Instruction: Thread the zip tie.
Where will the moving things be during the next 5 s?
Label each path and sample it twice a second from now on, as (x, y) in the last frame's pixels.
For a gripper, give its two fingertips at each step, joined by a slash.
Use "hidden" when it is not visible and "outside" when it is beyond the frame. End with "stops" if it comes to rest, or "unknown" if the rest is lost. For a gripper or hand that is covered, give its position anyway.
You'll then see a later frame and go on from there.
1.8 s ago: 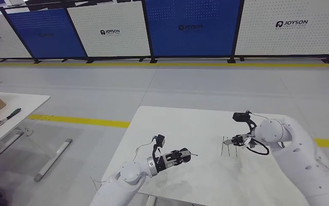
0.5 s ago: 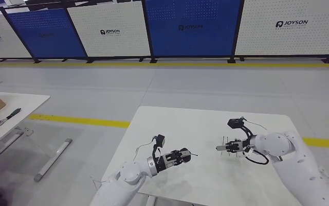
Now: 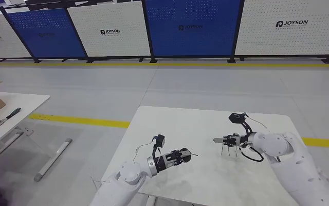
robot's right gripper: (213, 140)/(233, 140) (215, 139)/(237, 139) (214, 138)/(235, 138) (214, 138)/(237, 140) (214, 137)/(236, 138) (219, 142)/(230, 143) (221, 143)/(232, 145) (222, 144)/(231, 145) (223, 145)/(230, 146) (223, 145)/(229, 146) (226, 145)/(227, 146)

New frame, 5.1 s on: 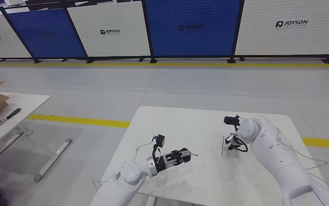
black zip tie: (228, 146) (228, 146) (227, 145) (228, 145) (228, 144) (231, 141) (233, 138) (233, 136) (234, 134) (236, 134) (237, 136)
robot's right gripper: (226, 145)/(227, 146) (226, 144)/(226, 144) (225, 144)/(226, 144) (226, 143)/(226, 143) (226, 143)/(226, 143) (229, 139)/(229, 139) (231, 135)/(232, 135) (235, 129)/(235, 129) (231, 132)/(231, 132) (235, 131)/(235, 131) (235, 133)/(235, 133)

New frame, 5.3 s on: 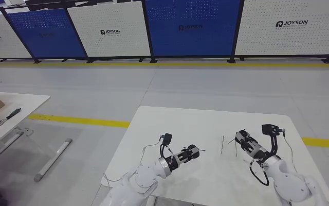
black zip tie: (237, 136) (237, 136) (237, 136) (228, 139) (226, 139) (232, 139) (231, 140) (231, 140) (223, 142) (223, 143) (220, 144)
robot's right gripper: (235, 133)/(235, 133) (235, 133)/(235, 133) (235, 133)/(235, 133) (228, 135)/(228, 135) (224, 135)/(225, 135) (231, 135)/(231, 135) (231, 136)/(231, 136) (231, 136)/(231, 136) (223, 138)/(223, 138) (220, 140)/(220, 140) (220, 140)/(220, 140)

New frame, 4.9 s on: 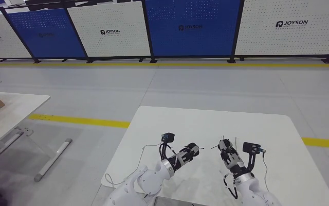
black zip tie: (220, 144) (219, 144) (218, 143) (216, 143) (215, 145) (213, 146) (214, 145) (215, 144) (213, 144) stops
robot's right gripper: (219, 140)/(220, 140) (218, 140)/(218, 140) (218, 140)/(218, 140) (216, 139)/(216, 139) (216, 139)/(216, 139) (213, 141)/(213, 141) stops

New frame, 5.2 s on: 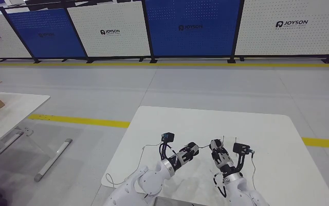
robot's right gripper: (211, 140)/(211, 140) (213, 140)/(213, 140) (211, 140)/(211, 140) (212, 140)/(213, 140) (211, 140)/(211, 140) (210, 140)/(210, 140) (210, 141)/(210, 141) (207, 141)/(213, 142) (205, 144)/(210, 144) (208, 144)/(208, 144) (207, 145)/(207, 145)

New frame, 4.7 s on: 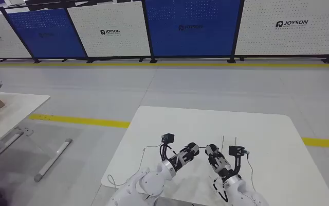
robot's right gripper: (206, 145)/(206, 145) (207, 145)/(207, 145) (206, 146)/(206, 146) (205, 146)/(205, 146) (204, 147)/(204, 147) (202, 147)/(215, 147) (209, 146)/(209, 146) stops

